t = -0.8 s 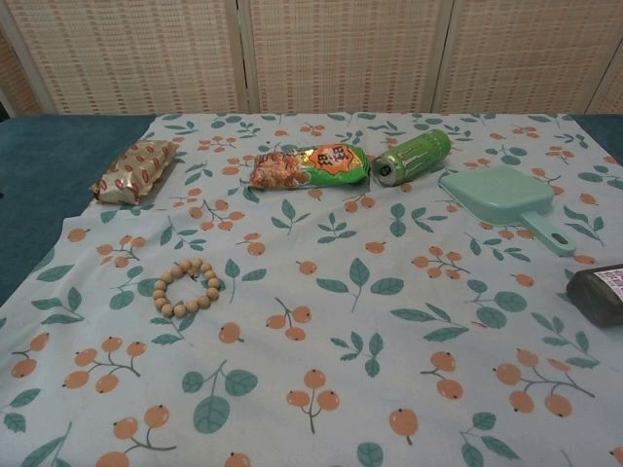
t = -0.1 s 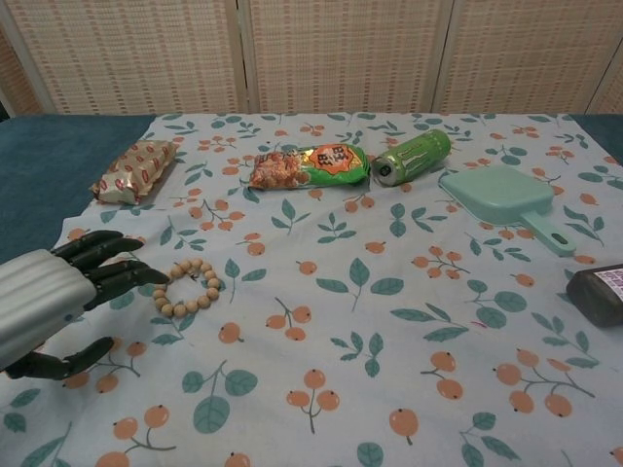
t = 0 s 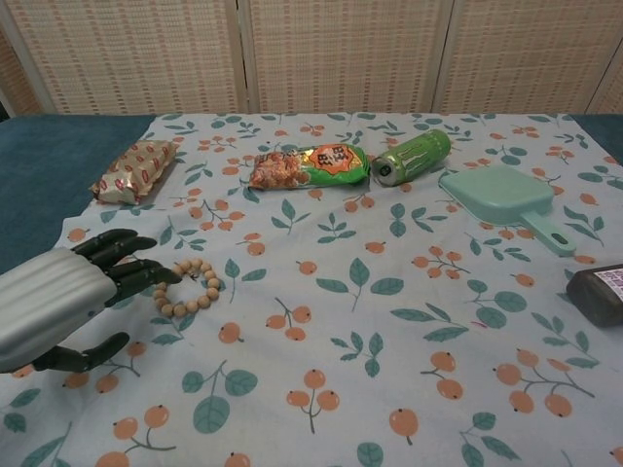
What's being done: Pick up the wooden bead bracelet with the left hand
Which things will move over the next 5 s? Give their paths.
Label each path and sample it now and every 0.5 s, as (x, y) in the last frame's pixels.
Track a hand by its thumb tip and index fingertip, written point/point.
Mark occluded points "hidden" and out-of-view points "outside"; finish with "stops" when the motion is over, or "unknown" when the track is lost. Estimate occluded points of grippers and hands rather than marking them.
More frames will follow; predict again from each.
wooden bead bracelet: (186, 288) (186, 288) (184, 287) (171, 295) (165, 289) (162, 213) (119, 212) (209, 155) (160, 60) (143, 114) (144, 149)
left robot hand: (128, 337)/(180, 279) (151, 328)/(182, 295) (157, 315)/(176, 297) (160, 314)/(171, 299) (157, 299)/(165, 288) (150, 207)/(165, 193) (109, 201)/(116, 184) (207, 133)/(202, 151) (129, 45)/(150, 34) (121, 62)/(150, 92) (134, 102)/(151, 131)

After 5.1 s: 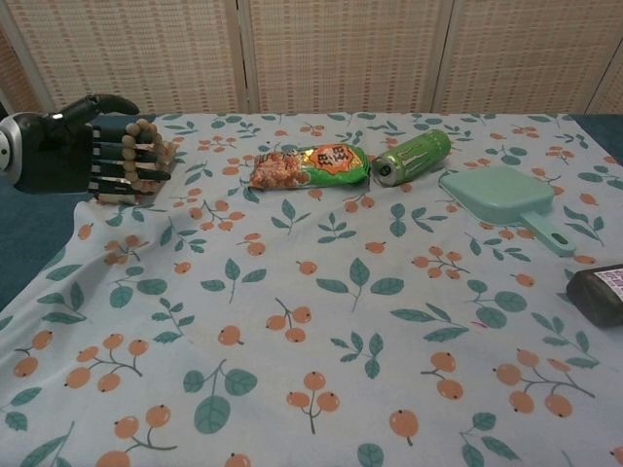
wooden bead bracelet: (145, 156) (142, 161) (145, 164) (157, 175) (165, 185) (180, 179) (177, 185) (177, 190) (179, 198) (174, 203) (161, 238)
left robot hand: (137, 111)/(151, 137) (142, 128)/(146, 142) (142, 138)/(152, 146) (154, 159)/(183, 159) (156, 172)/(214, 172) (175, 151)/(201, 161) (167, 139)/(187, 166) (162, 150)/(182, 172) (159, 177)/(183, 190) (161, 190)/(186, 201) (134, 238)/(158, 255)

